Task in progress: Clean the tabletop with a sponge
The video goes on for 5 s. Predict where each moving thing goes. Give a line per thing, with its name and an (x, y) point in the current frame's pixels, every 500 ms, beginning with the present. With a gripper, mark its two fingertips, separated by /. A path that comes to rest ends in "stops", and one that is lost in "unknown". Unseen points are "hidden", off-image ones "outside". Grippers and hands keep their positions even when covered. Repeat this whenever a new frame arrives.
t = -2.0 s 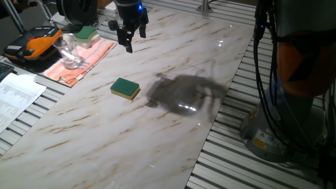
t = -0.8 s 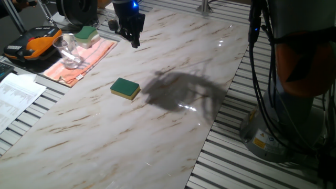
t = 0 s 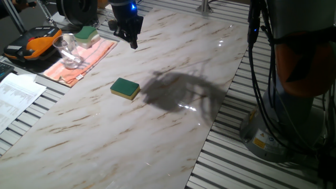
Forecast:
gripper: (134, 47)/(134, 47) (131, 50)/(131, 50) (128, 55)/(128, 55) (126, 59)/(126, 59) (124, 66)/(124, 66) (123, 69)/(123, 69) (124, 70)/(124, 70) stops

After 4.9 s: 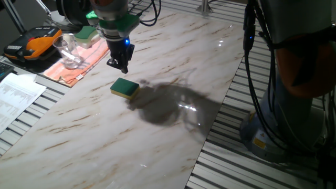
gripper: (124, 71)/(124, 71) (122, 73)/(122, 73) (121, 77)/(121, 77) (120, 79)/(120, 79) (120, 81)/(120, 81) (120, 84)/(121, 83) (119, 87)/(124, 82) (117, 89)/(127, 78) stops

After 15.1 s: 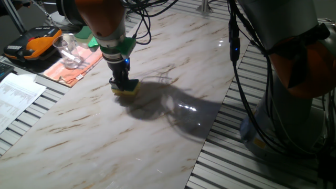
green and yellow sponge: (126, 87) (127, 87) (129, 85) (131, 81) (133, 79) (134, 78) (136, 76) (140, 75) (144, 73) stops
gripper: (121, 89)/(125, 81) (123, 91)/(127, 84) (125, 89)/(129, 82) (128, 85)/(132, 77) (129, 83)/(132, 76) (130, 81)/(134, 74) (132, 79)/(136, 72) (137, 78)/(141, 71) (140, 77)/(145, 70) (145, 75)/(149, 68) (146, 74)/(150, 68)

